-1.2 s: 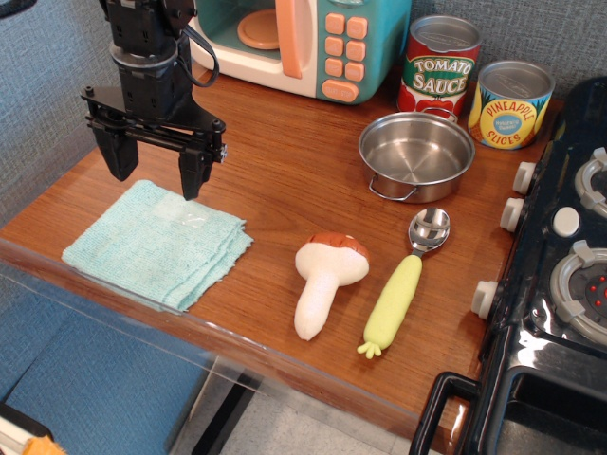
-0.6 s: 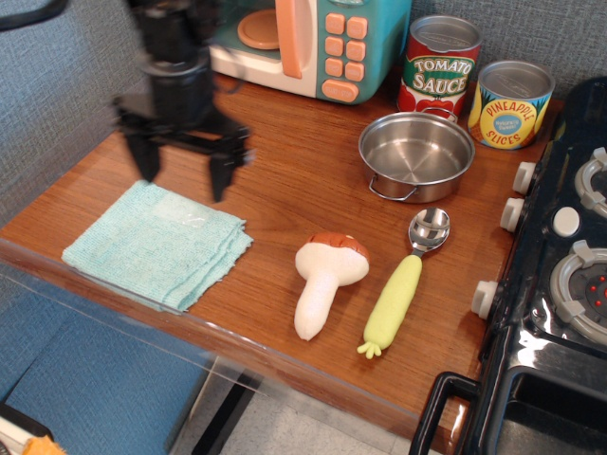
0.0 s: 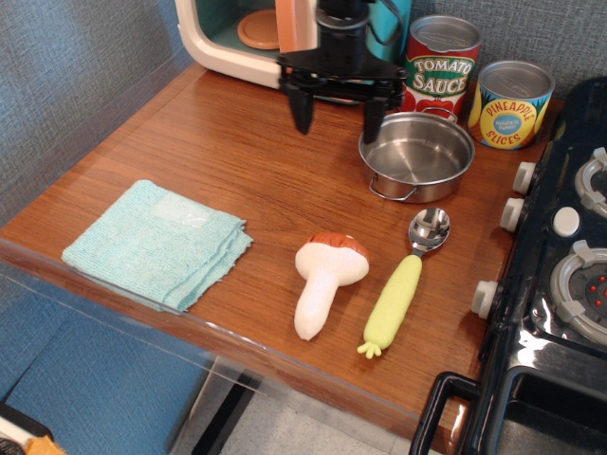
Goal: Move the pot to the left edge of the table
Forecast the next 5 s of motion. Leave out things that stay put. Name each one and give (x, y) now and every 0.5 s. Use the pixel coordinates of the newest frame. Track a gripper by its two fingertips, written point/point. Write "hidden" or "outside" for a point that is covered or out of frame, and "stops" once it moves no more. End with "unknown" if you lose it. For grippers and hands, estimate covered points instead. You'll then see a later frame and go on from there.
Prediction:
small steel pot: (416, 156) (416, 156) (416, 157) (420, 159) (383, 135) (275, 83) (202, 89) (194, 105) (193, 117) stops
black robot gripper: (303, 133)/(369, 143) (317, 157)/(379, 165) (340, 169)/(375, 171) (354, 168)/(373, 166) (316, 142)/(332, 139) (212, 98)/(227, 94) (144, 104)/(159, 101) (138, 122)/(154, 118) (132, 128)/(157, 128) (122, 63)/(172, 70) (120, 37)/(173, 50)

